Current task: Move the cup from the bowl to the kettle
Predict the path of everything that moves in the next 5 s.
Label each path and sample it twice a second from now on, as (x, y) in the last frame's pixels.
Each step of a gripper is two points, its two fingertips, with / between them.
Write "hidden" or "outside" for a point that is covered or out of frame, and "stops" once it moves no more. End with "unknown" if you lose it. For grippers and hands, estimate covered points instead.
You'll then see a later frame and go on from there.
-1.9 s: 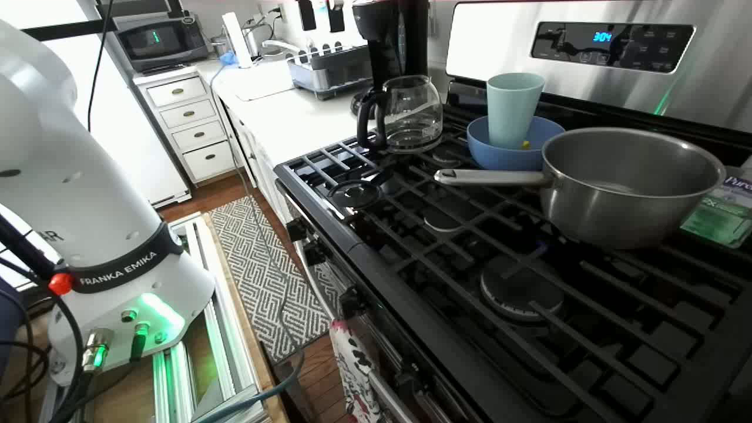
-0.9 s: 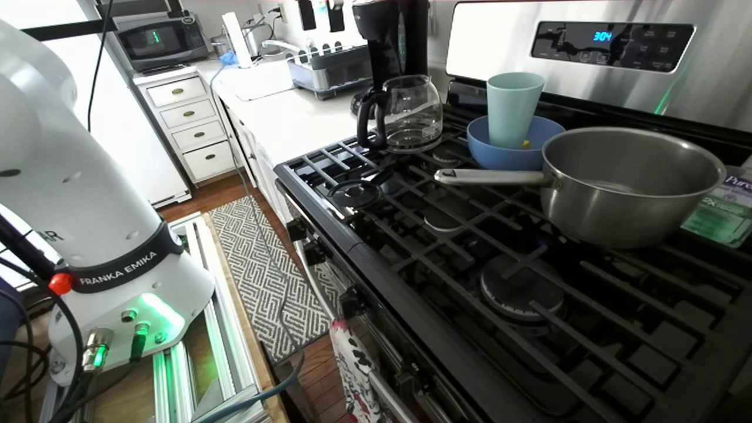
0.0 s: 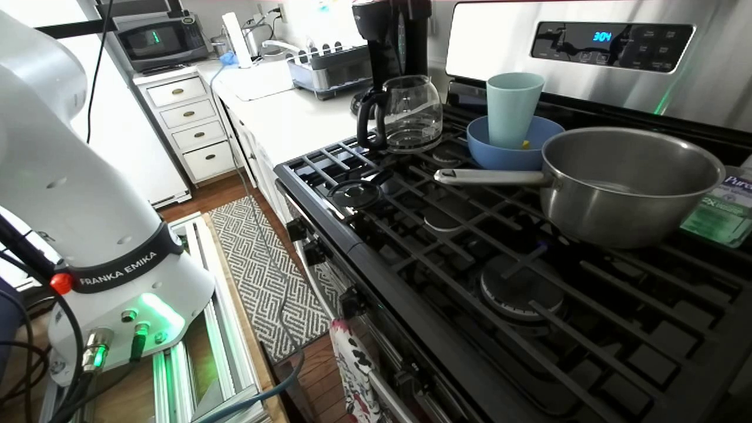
light teal plastic cup: (512, 112) (512, 112) (512, 112) (512, 112) (512, 112) (512, 112) (515, 110) (515, 108) (495, 83) (411, 33) (335, 2)
gripper: (424, 18)/(404, 6) (476, 31)/(463, 17) (478, 47)/(471, 31) (486, 92)/(493, 75) (502, 96)/(514, 76) (515, 100)/(527, 82) (516, 103)/(521, 97) (512, 100)/(513, 99) (497, 69)/(498, 68) (395, 8)/(396, 7) outside

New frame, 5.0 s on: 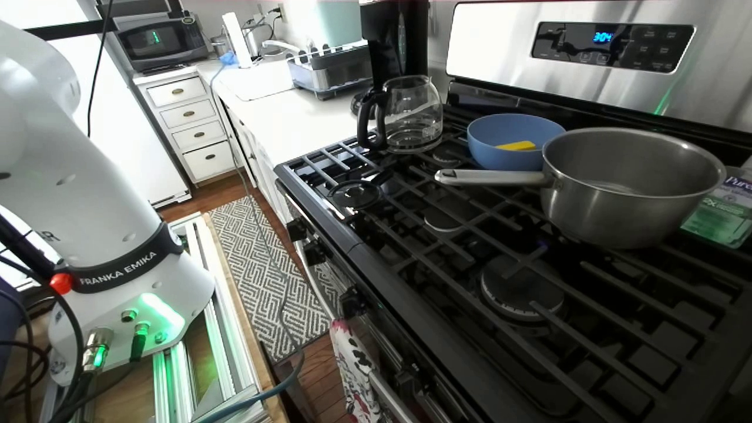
light teal plastic cup: (335, 2) (370, 3) (378, 5) (392, 22) (406, 40) (410, 54) (404, 71) (405, 77) (407, 81) (408, 110) (409, 110)
gripper: outside outside outside outside (410, 28)/(411, 27) (411, 42)/(411, 42) (404, 59)/(405, 59) (404, 67)/(405, 66) (408, 69)/(409, 68) (406, 77)/(408, 72) (406, 67)/(412, 55)

